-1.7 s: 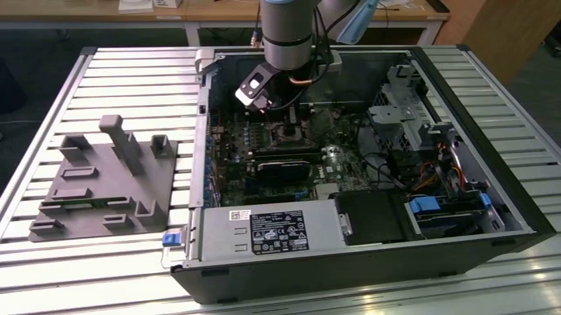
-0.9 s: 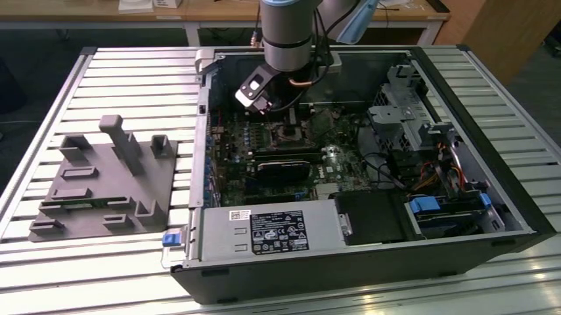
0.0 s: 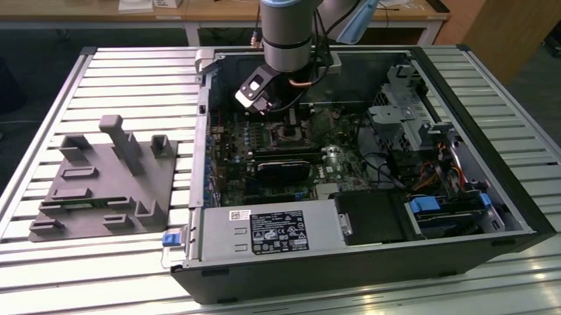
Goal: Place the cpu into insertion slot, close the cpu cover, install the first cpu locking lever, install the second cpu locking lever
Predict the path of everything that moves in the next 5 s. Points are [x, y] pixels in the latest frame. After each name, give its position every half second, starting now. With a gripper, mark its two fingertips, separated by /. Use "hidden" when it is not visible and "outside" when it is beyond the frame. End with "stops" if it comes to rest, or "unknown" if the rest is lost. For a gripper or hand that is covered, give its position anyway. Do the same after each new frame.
gripper: [290, 138]/[290, 137] [290, 135]/[290, 135] [291, 130]/[291, 130] [292, 123]/[292, 123] [292, 120]/[292, 120] [292, 120]/[292, 120] [292, 120]/[292, 120] [293, 120]/[293, 120] [295, 120]/[295, 120] stops

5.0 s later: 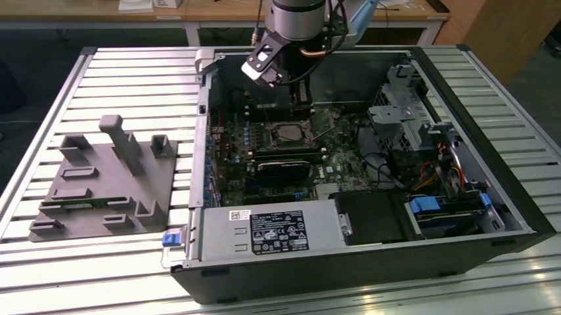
gripper: [298, 120]/[298, 119] [301, 119]/[301, 119] [305, 119]/[305, 119] [310, 119]/[310, 119] [317, 119]/[317, 118] [324, 118]/[324, 118] [330, 118]/[330, 117] [336, 117]/[336, 117] [341, 117]/[341, 117] [341, 119]/[341, 119] [340, 122]/[340, 122]

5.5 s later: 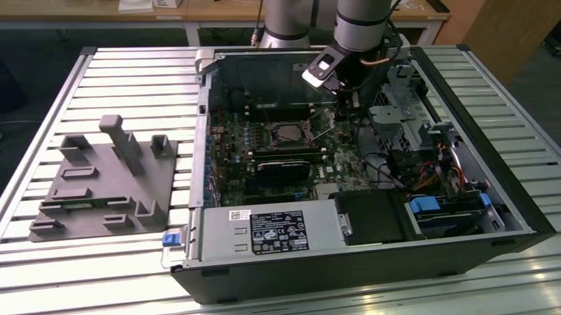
metal cpu locking lever: [324, 130] [323, 130] [322, 129] [321, 128] [319, 127] [315, 126] [312, 127] [309, 127] [307, 128] [304, 129] [302, 131]
metal cpu locking lever: [316, 115] [315, 114] [314, 114] [312, 114] [310, 114] [307, 114] [304, 114] [302, 114] [300, 115] stops
gripper: [340, 123]/[340, 123] [334, 124]/[334, 124] [331, 124]/[331, 124] [331, 124]/[330, 124] [326, 125]/[326, 124] [320, 125]/[320, 125] [315, 125]/[315, 125] [311, 125]/[311, 125] [309, 125]/[309, 125] [303, 126]/[303, 126] [300, 128]/[300, 128]

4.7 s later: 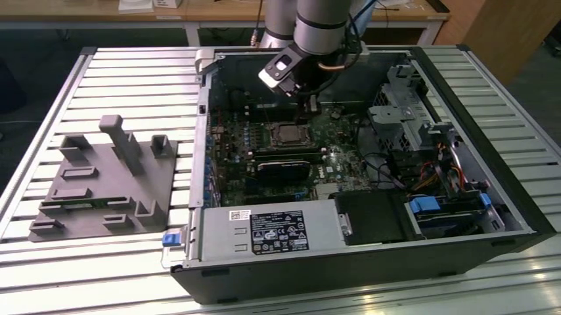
gripper: [302, 127]/[302, 127] [299, 129]/[299, 129] [295, 132]/[295, 132] [291, 134]/[291, 134] stops

